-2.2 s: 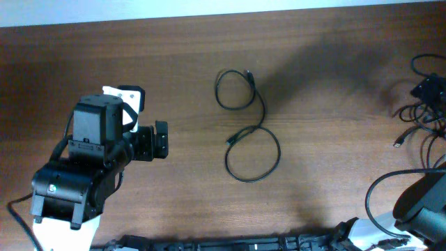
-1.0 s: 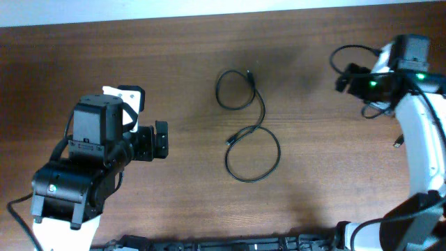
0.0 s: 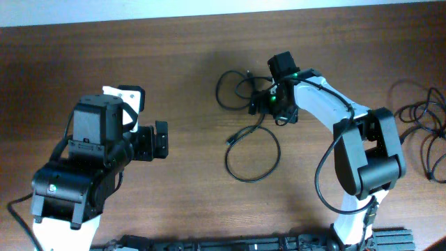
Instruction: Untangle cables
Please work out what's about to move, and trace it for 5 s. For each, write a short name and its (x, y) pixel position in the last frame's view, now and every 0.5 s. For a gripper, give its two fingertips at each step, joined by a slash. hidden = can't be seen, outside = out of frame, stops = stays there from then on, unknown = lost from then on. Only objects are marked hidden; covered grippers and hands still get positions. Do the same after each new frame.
black cable with two loops: (249, 128) (247, 128) (245, 128) (245, 128) (245, 128) (244, 129) (242, 130) (246, 130) (250, 130) (253, 130) (286, 105)
robot's right gripper: (249, 112)/(277, 119) (234, 109)/(252, 113) (239, 108)/(254, 111) (242, 108)/(258, 111) (243, 108)/(259, 111) (238, 112)/(245, 113) (249, 111)/(253, 112) (266, 111)/(267, 111) (270, 112)/(270, 112) (274, 114)/(274, 114) (317, 78)/(317, 78)

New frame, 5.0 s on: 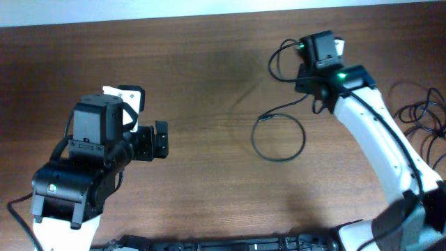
black cable with two loops: (286, 105) (351, 75) (403, 91) (424, 95) (425, 120) (419, 138) (416, 158) stops
robot's right gripper: (317, 78)/(317, 78) (402, 61)/(402, 61) outside outside outside outside outside (339, 79)/(370, 83) (295, 96)/(331, 89) stops

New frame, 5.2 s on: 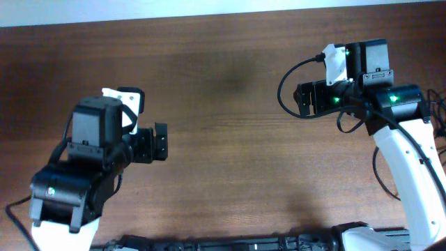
robot's left gripper: (122, 127)/(166, 129) (133, 139)/(172, 140) (140, 134)/(175, 134) (128, 140)/(163, 138) (117, 148)/(155, 146) stops
robot's right gripper: (295, 96)/(331, 89) (295, 96)/(331, 90) (295, 96)/(331, 89) (295, 96)/(331, 90) (295, 96)/(331, 90) (295, 96)/(331, 89) (295, 96)/(331, 89) (300, 95)/(337, 89) (300, 85)/(338, 78) (288, 110)/(321, 98) (290, 134)/(323, 122)

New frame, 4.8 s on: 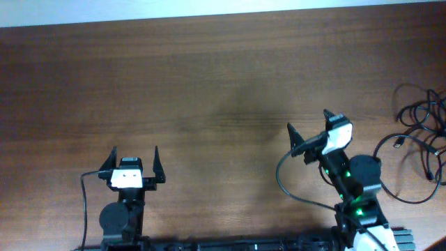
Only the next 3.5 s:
robot's right gripper: (290, 126)/(322, 113) (290, 140)/(322, 128) (295, 146)/(328, 134) stops

